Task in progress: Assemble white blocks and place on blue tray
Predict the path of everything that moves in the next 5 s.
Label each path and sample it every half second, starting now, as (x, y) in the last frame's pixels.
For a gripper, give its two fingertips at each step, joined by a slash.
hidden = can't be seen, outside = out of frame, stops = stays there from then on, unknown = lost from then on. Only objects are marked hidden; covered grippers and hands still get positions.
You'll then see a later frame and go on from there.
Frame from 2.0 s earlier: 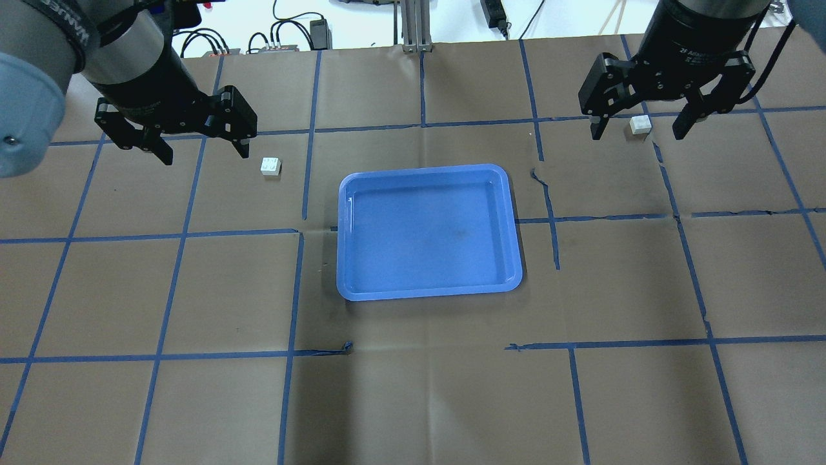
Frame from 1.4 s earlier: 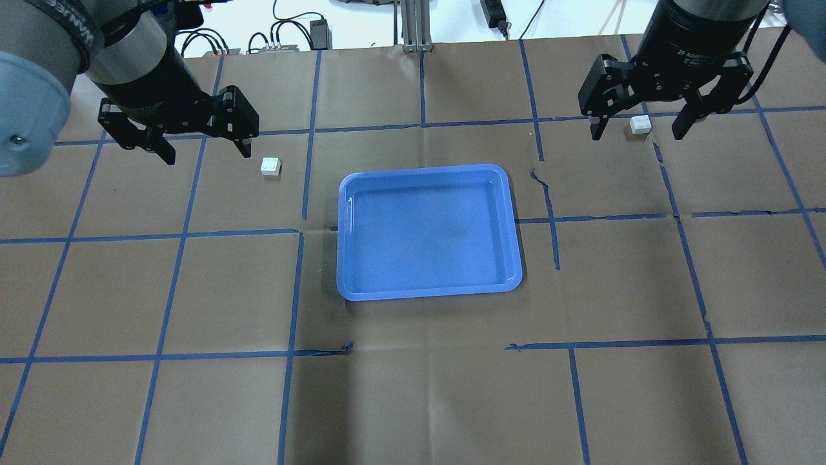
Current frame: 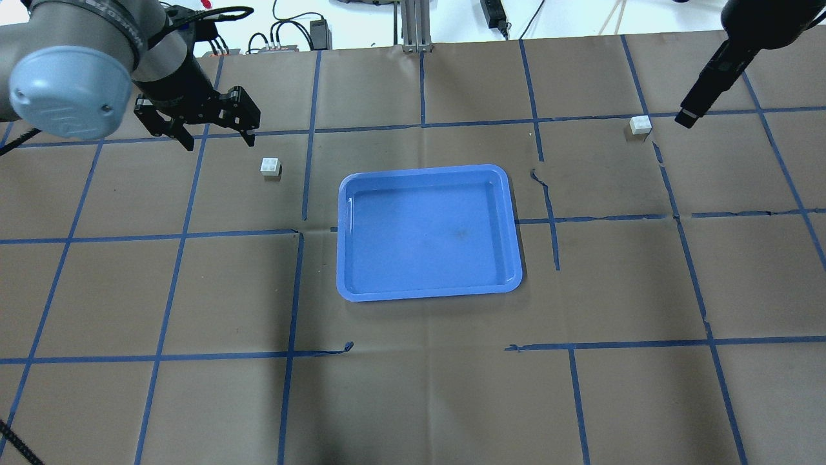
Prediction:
white block: (271, 167) (271, 167) (271, 167) (271, 167) (272, 167) (302, 172) (352, 184) (387, 210) hidden hidden hidden
white block: (640, 125) (640, 125) (640, 125) (640, 125) (640, 125) (640, 125) (640, 125) (640, 127) (643, 119) (648, 104) (635, 113)
robot's left gripper: (193, 143)/(248, 139) (223, 140)/(267, 137) (246, 156)/(285, 154) (251, 160)/(287, 158) (265, 164)/(279, 163) (279, 156)/(294, 156) (354, 169)/(368, 176) (395, 209)/(401, 223) (403, 226)/(406, 242) (406, 232)/(408, 247) (409, 230)/(412, 254)
robot's right gripper: (682, 122)/(715, 83) (723, 90)/(718, 45) (728, 72)/(715, 30) (701, 92)/(690, 55) (671, 137)/(657, 104) (658, 144)/(647, 111) (651, 144)/(641, 110) (645, 139)/(639, 118) (646, 129)/(642, 116) (653, 110)/(649, 96) (647, 122)/(642, 107)

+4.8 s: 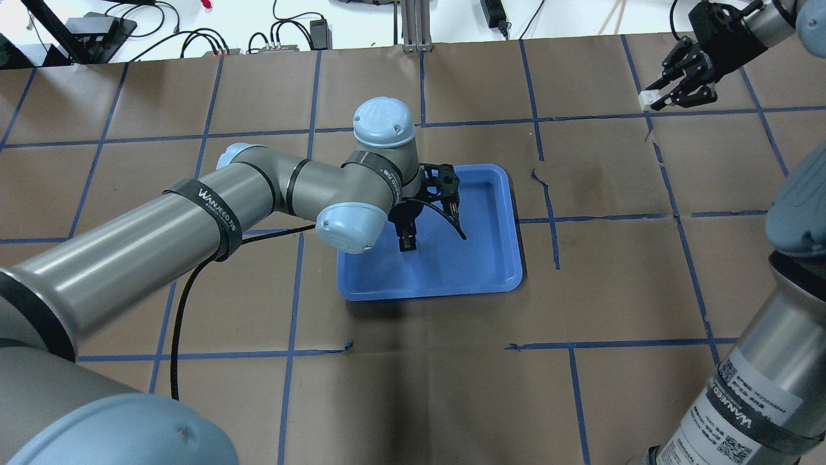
white block: (649, 98) (621, 130) (592, 161) (563, 168) (523, 177) (468, 199) (438, 219) (431, 227) (427, 231) stops
robot's left gripper: (408, 233)/(411, 250) (408, 222)/(412, 258) (405, 200)/(410, 243) (362, 174)/(370, 226) (255, 150)/(272, 206) (202, 144)/(251, 183) (175, 154)/(241, 157) (166, 152)/(232, 148) (151, 141)/(217, 134) (163, 118)/(228, 111) (172, 130)/(237, 122)
robot's right gripper: (652, 109)/(647, 95) (639, 146)/(634, 130) (596, 173)/(592, 156) (560, 180)/(557, 163) (508, 190)/(506, 173) (458, 208)/(457, 191) (436, 230)/(436, 214) (429, 237)/(430, 221) (424, 242)/(425, 226) stops

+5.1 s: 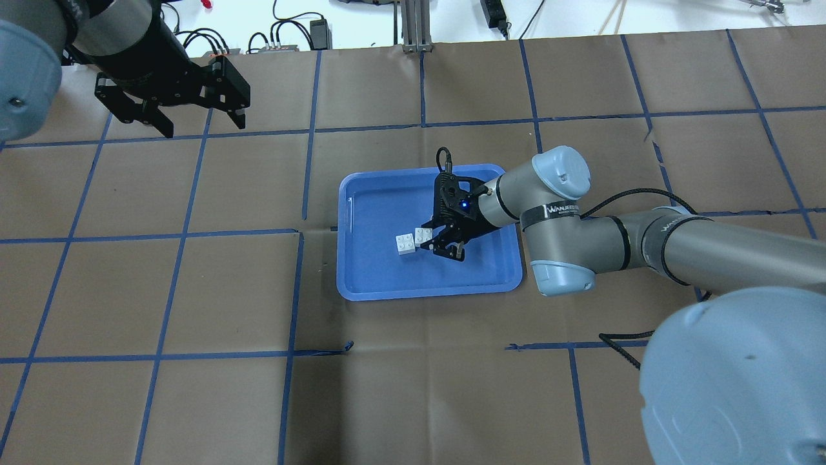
robot's right gripper: (424, 246)/(425, 230) (423, 247)/(424, 231) (421, 248)/(422, 232) (421, 249)/(422, 233) (421, 250)/(422, 232) (421, 251)/(422, 231) (424, 251)/(427, 213) (438, 232)/(444, 190) (473, 204)/(483, 162) (543, 159)/(560, 119) (599, 103)/(651, 80)

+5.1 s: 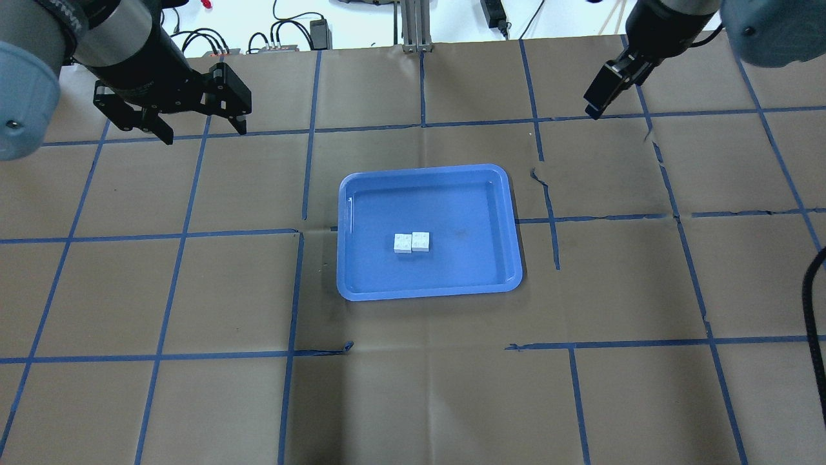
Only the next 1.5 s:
robot's right gripper: (602, 96)/(661, 80) (566, 104)/(637, 109) (567, 112)/(638, 120) (578, 110)/(649, 118)

